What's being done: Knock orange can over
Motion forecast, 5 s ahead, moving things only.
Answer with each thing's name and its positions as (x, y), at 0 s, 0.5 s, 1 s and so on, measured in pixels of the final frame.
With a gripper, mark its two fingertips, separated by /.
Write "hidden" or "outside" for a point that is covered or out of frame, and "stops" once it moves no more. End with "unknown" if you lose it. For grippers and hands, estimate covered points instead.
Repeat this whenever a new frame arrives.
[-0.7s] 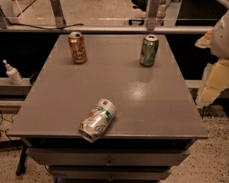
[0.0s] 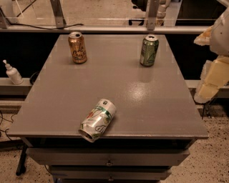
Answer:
robot gripper: (197, 100)/(195, 42) (155, 83)/(158, 35) (112, 65)/(122, 27) (109, 67)/(119, 29) (105, 69)/(117, 31) (91, 63)/(108, 32) (82, 56)/(102, 32) (73, 53)/(94, 34) (67, 53)/(87, 36) (66, 52)/(79, 39) (70, 47)/(77, 39)

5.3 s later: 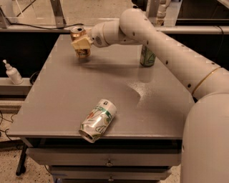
orange soda can: (81, 42) (80, 39) (79, 35) (81, 47) (84, 60) (87, 65) (88, 66) stops
robot gripper: (72, 44)/(78, 37) (73, 43)/(78, 35) (74, 41)/(78, 32) (78, 55)/(81, 44) (82, 69)/(84, 56) (85, 74)/(86, 60) (86, 77)/(87, 61) (86, 79)/(89, 58) (89, 84)/(91, 54) (94, 80)/(95, 50) (109, 68)/(110, 36)

